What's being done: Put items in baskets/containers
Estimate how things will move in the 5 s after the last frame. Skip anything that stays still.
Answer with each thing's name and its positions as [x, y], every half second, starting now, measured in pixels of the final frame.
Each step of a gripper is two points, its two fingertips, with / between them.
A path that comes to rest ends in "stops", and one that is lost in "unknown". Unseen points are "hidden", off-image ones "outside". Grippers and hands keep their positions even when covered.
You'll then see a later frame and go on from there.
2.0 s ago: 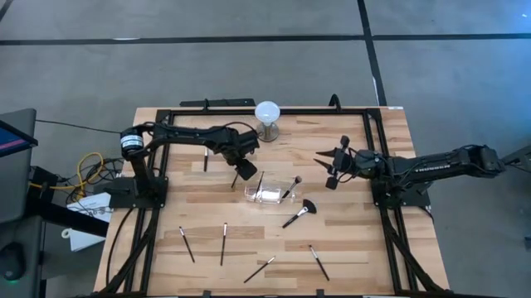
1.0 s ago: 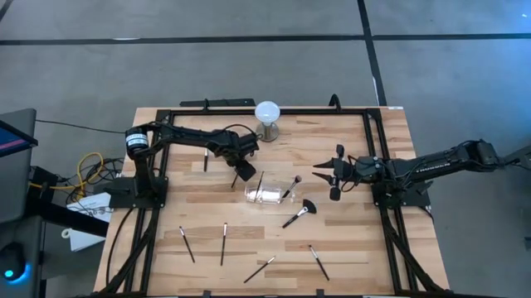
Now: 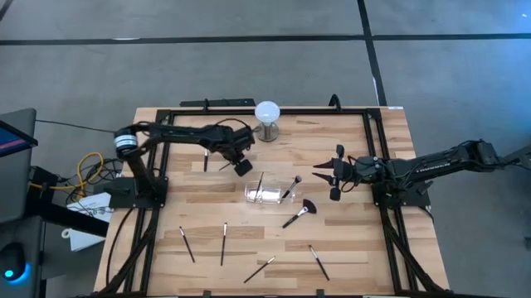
thin black makeup brush: [233, 161] [243, 149] [251, 175] [256, 179] [255, 183] [254, 188] stops
robot's left gripper: [238, 158]/[238, 158] [247, 144]/[247, 145] [255, 171]/[255, 171] [260, 176]/[260, 177] [259, 175]/[260, 177] [257, 175]/[260, 180] [239, 174]/[242, 181] [210, 144]/[216, 149] [205, 147]/[212, 150] [202, 150]/[209, 154] [205, 151]/[207, 152]
robot's right gripper: [312, 173]/[312, 167] [312, 172]/[312, 167] [312, 172]/[313, 167] [310, 187]/[311, 182] [307, 197]/[308, 193] [307, 204]/[308, 199] stops

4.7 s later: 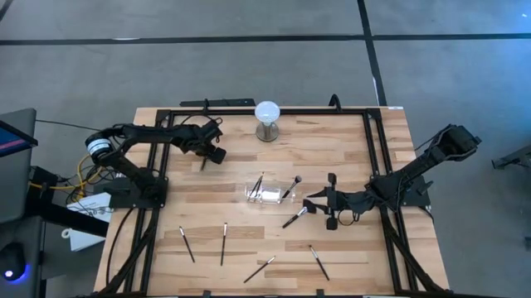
black brush with silver band: [206, 156] [214, 161] [226, 173] [236, 181] [243, 185] [250, 190] [256, 192] [260, 192] [264, 193] [278, 189] [292, 183]
robot's left gripper: [206, 151]/[208, 152] [213, 156]/[214, 157] [237, 174]/[238, 176] [255, 169]/[256, 171] [259, 184]/[259, 187] [265, 188]/[265, 191] [265, 188]/[265, 191] [267, 189]/[267, 191] [269, 188]/[269, 191] [270, 187]/[269, 191] [250, 183]/[250, 189]
robot's right gripper: [307, 203]/[307, 198] [302, 197]/[303, 191] [303, 182]/[304, 176] [278, 190]/[278, 183] [268, 194]/[268, 185] [268, 199]/[268, 185] [267, 194]/[267, 183] [259, 198]/[259, 187] [260, 197]/[260, 190] [263, 193]/[263, 190] [284, 182]/[284, 180]

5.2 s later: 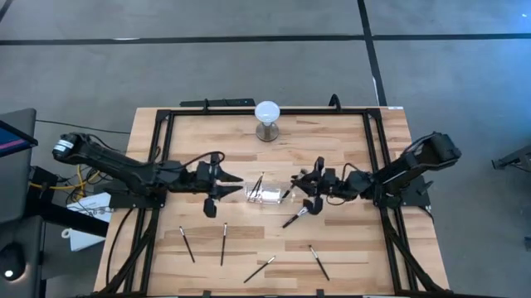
black brush with silver band: [298, 180] [288, 178] [287, 182] [288, 188] stops
robot's left gripper: [243, 180]/[243, 186] [242, 176]/[242, 182] [242, 176]/[242, 182] [242, 176]/[242, 182] [242, 176]/[242, 182] [242, 176]/[242, 182] [241, 187]/[240, 192] [241, 192]/[241, 198] [242, 190]/[241, 196] [243, 183]/[243, 189] [243, 174]/[243, 180]
robot's right gripper: [291, 179]/[291, 177] [282, 179]/[282, 177] [281, 182]/[281, 179] [281, 183]/[281, 181] [283, 187]/[284, 183] [286, 200]/[286, 191] [281, 202]/[282, 195] [301, 204]/[302, 199] [303, 213]/[303, 208] [311, 238]/[312, 232] [314, 255]/[317, 247]

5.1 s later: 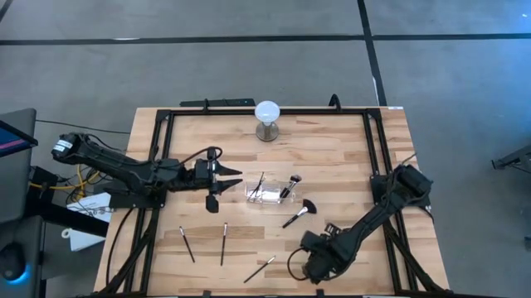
slim silver-tipped makeup brush: hidden [319, 262] hidden hidden hidden [311, 235] [300, 214] [280, 193] stops
robot's left gripper: [243, 173]/[243, 179] [243, 173]/[243, 179] [243, 174]/[243, 180] [243, 174]/[243, 180] [243, 174]/[243, 180] [242, 172]/[243, 178] [242, 171]/[243, 176] [239, 172]/[239, 178] [250, 179]/[249, 192] [266, 182]/[263, 199] [274, 183]/[272, 200]
robot's right gripper: [314, 256]/[319, 248] [316, 256]/[319, 249] [317, 256]/[320, 250] [315, 252]/[315, 251] [303, 247]/[303, 246] [307, 230]/[308, 229] [291, 212]/[291, 211] [267, 186]/[267, 185] [272, 197]/[272, 196] stops

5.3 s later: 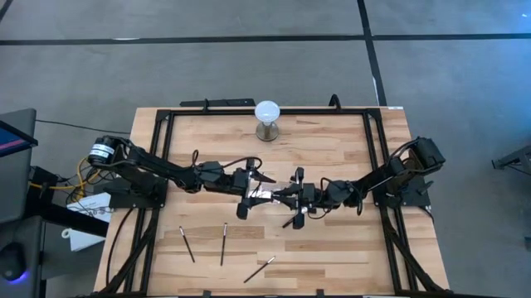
slim silver-tipped makeup brush: [276, 195] [275, 194] [261, 184] [256, 185] [251, 186] [253, 186] stops
robot's left gripper: [276, 183]/[273, 199] [276, 189]/[276, 191] [265, 182]/[265, 183] [259, 171]/[260, 172] [259, 175]/[259, 177] [257, 176]/[258, 180] [255, 193]/[255, 201] [240, 201]/[243, 208] [213, 236]/[220, 241] [221, 231]/[228, 234] [220, 233]/[225, 235]
robot's right gripper: [271, 196]/[271, 195] [271, 196]/[271, 194] [273, 192]/[273, 189] [279, 194]/[280, 191] [279, 192]/[280, 189] [278, 191]/[279, 187] [278, 192]/[279, 188] [288, 213]/[289, 210] [299, 190]/[300, 187] stops

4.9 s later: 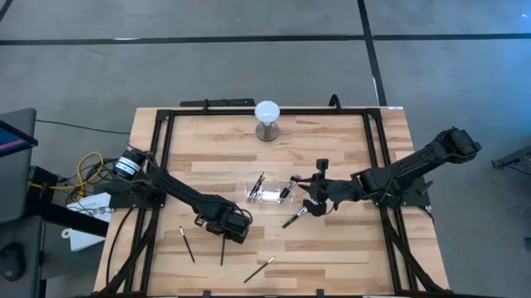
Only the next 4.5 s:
slim silver-tipped makeup brush: [223, 244] [216, 242] [236, 235] [256, 228] [261, 227] [261, 227] [261, 227] [260, 227] hidden [237, 212]
black fan brush: [300, 214] [300, 214] [300, 214] [300, 214] [300, 214] [300, 214] [300, 214] [304, 208] [306, 204] [306, 204]
robot's left gripper: [219, 233]/[225, 236] [219, 231]/[220, 232] [236, 207]/[236, 207] [253, 190]/[253, 190] [257, 217]/[257, 222] [263, 224]/[262, 231] [264, 223]/[264, 229] [259, 228]/[259, 229] [257, 231]/[257, 232] [260, 191]/[261, 191]
robot's right gripper: [298, 185]/[298, 181] [300, 193]/[300, 190] [298, 198]/[298, 195] [292, 205]/[292, 202] [296, 205]/[296, 202] [300, 207]/[300, 204] stops

